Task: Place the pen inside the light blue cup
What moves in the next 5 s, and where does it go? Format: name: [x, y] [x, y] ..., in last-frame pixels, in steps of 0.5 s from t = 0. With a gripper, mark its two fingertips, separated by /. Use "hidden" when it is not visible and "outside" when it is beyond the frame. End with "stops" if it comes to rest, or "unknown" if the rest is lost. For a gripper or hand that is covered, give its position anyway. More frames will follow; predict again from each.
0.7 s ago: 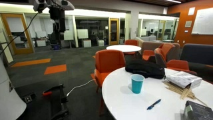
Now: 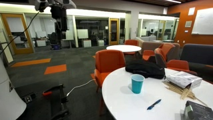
blue pen: [154, 104] [154, 104] [154, 104] [154, 104] [154, 104] [154, 104] [154, 104] [154, 104] [154, 103] [156, 93] [155, 80]
gripper: [65, 39]/[60, 40] [84, 37]/[77, 37] [114, 59]/[101, 55] [142, 75]/[127, 70] [155, 94]/[141, 86] [161, 106]/[147, 97] [160, 107]/[147, 98] [160, 104]/[150, 97] [156, 103]/[155, 102] [159, 93]/[159, 93] [162, 78]/[161, 78]

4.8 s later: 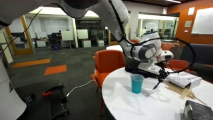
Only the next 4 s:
blue pen: [159, 83] [148, 75] [137, 68] [137, 68] [140, 70] [140, 72] [139, 76] [138, 79] [136, 83]
gripper: [162, 82]/[161, 81] [160, 72]/[160, 72] [140, 65]/[139, 65] [139, 64]/[138, 64] [143, 66]/[143, 66] [143, 69]/[143, 69] [142, 72]/[142, 72] [141, 73]/[139, 73] [141, 67]/[133, 66]

